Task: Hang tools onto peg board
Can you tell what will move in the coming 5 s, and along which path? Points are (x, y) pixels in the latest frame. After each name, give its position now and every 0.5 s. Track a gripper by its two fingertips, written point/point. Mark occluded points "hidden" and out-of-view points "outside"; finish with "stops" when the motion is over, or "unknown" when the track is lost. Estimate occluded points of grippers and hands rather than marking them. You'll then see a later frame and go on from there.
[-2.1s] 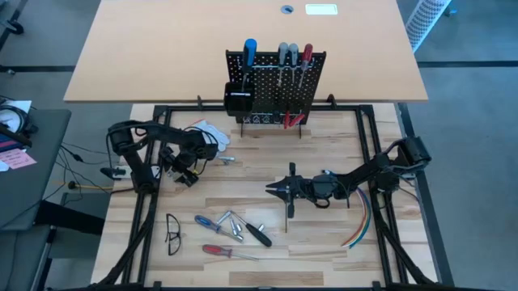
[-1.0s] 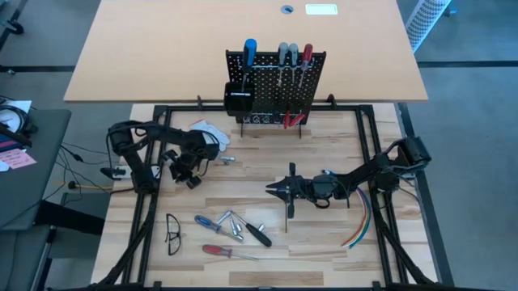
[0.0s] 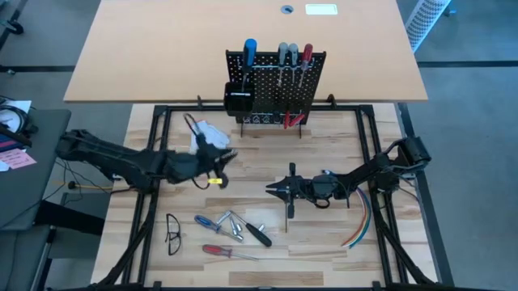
small silver socket: (234, 151) (231, 104) hidden hidden hidden hidden hidden hidden hidden hidden hidden
long silver socket: (224, 217) (224, 217) (224, 217) (224, 217) (224, 217) (225, 217) (226, 215) (229, 214) hidden (244, 119) (246, 95)
robot's left gripper: (235, 150)/(236, 152) (236, 98)/(237, 99) (242, 92)/(247, 97) (216, 99)/(222, 106) (209, 159)/(213, 167) (222, 210)/(224, 218) (226, 209)/(229, 218) (228, 214)/(228, 216) (235, 187)/(235, 188) (240, 115)/(241, 117) (241, 92)/(242, 93)

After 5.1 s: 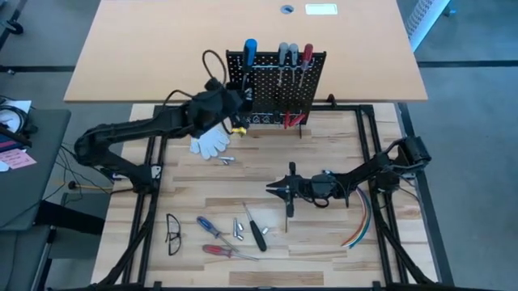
long silver socket: (246, 93) (243, 98) (239, 101) (237, 102) (237, 102) (237, 102) (237, 102) (237, 102) (237, 102) (237, 102) hidden
long silver socket: (227, 158) (227, 158) (227, 158) (227, 158) (227, 158) (227, 158) (227, 158) (229, 161) (231, 163) (235, 149) (242, 108)
small silver socket: (225, 162) (225, 162) (225, 162) (225, 162) (225, 163) (225, 163) (226, 163) hidden hidden hidden (206, 185)
robot's left gripper: (243, 91)/(244, 93) (241, 88)/(244, 93) (229, 92)/(233, 99) (215, 161)/(217, 168) (226, 168)/(228, 174) (221, 154)/(227, 166) (225, 156)/(230, 169) (228, 162)/(231, 172) (231, 168)/(231, 170) (236, 158)/(237, 159) (239, 101)/(240, 103)

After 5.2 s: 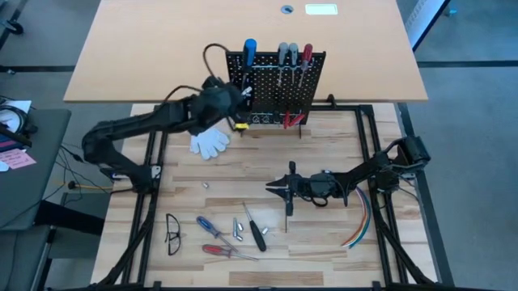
long silver socket: (245, 91) (247, 99) (244, 105) stops
robot's left gripper: (241, 93)/(243, 95) (241, 93)/(245, 97) (228, 103)/(233, 112) (203, 193)/(203, 203) (192, 205)/(192, 214) (194, 191)/(195, 204) (204, 184)/(202, 196) (204, 187)/(200, 196) (202, 191)/(201, 194) (205, 188)/(205, 190) (227, 180)/(229, 182)

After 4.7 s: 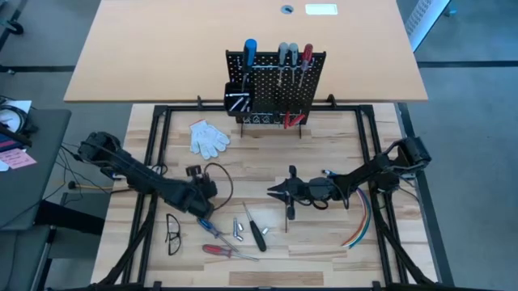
black-handled screwdriver: (255, 230) (255, 230) (255, 230) (255, 230) (255, 230) (255, 230) (263, 225) stops
small silver socket: hidden hidden (246, 129) (231, 95) stops
small silver socket: (240, 226) (240, 226) (240, 226) (240, 226) (240, 226) (240, 226) hidden hidden hidden (233, 110) (237, 109)
short wide silver socket: (265, 230) (265, 230) (265, 230) (265, 230) hidden hidden hidden (284, 217) stops
robot's left gripper: (210, 183)/(210, 185) (242, 172)/(243, 175) (243, 103)/(245, 105) (236, 90)/(243, 99) (205, 121)/(212, 131) (206, 174)/(212, 182) (208, 182)/(213, 190) (210, 182)/(216, 190) (210, 184)/(216, 191) (215, 190)/(221, 198) (216, 191)/(221, 199)
robot's right gripper: (267, 194)/(267, 190) (267, 194)/(267, 189) (267, 194)/(267, 190) (267, 194)/(267, 190) (267, 227)/(266, 222) (240, 238)/(236, 227) (243, 236)/(237, 222) (240, 229)/(237, 222) (235, 206)/(234, 200) (234, 127)/(237, 121) (240, 100)/(245, 91)

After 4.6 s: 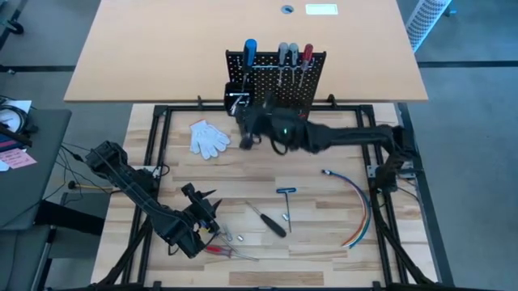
long silver socket: (227, 232) (227, 232) (227, 232) (227, 232) (227, 232) hidden hidden hidden (242, 100) hidden hidden
robot's left gripper: (216, 191)/(221, 199) (216, 191)/(221, 199) (216, 194)/(220, 203) (221, 221)/(220, 231) (232, 226)/(227, 235) (230, 227)/(225, 235) (229, 227)/(227, 230) (235, 196)/(234, 197) (239, 113)/(240, 115) (244, 86)/(246, 88) (237, 86)/(240, 91)
robot's right gripper: (235, 115)/(238, 109) (240, 101)/(246, 91) (238, 144)/(242, 129) (264, 251)/(260, 238) (262, 251)/(258, 238) (262, 251)/(258, 238) (261, 251)/(258, 238) (280, 244)/(278, 230) (279, 232)/(280, 219) (282, 224)/(283, 213) (282, 216)/(284, 205)

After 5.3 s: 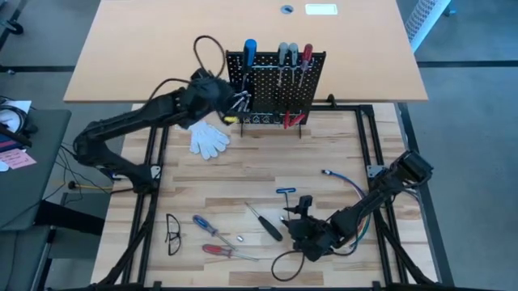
short wide silver socket: (282, 219) hidden hidden hidden (279, 215) (270, 217) (268, 222) stops
robot's left gripper: (227, 82)/(233, 91) (212, 134)/(217, 144) (232, 177)/(236, 186) (247, 185)/(252, 193) (249, 189)/(252, 198) (252, 201)/(253, 211) (260, 218)/(257, 227) (269, 227)/(265, 233) (271, 224)/(267, 230) (272, 222)/(269, 226) (272, 224)/(270, 226)
robot's right gripper: (282, 220)/(284, 208) (281, 223)/(281, 211) (282, 222)/(283, 212) (284, 218)/(285, 211) (285, 215)/(285, 212) (275, 218)/(275, 216) (270, 224)/(270, 221) (271, 226)/(270, 223) stops

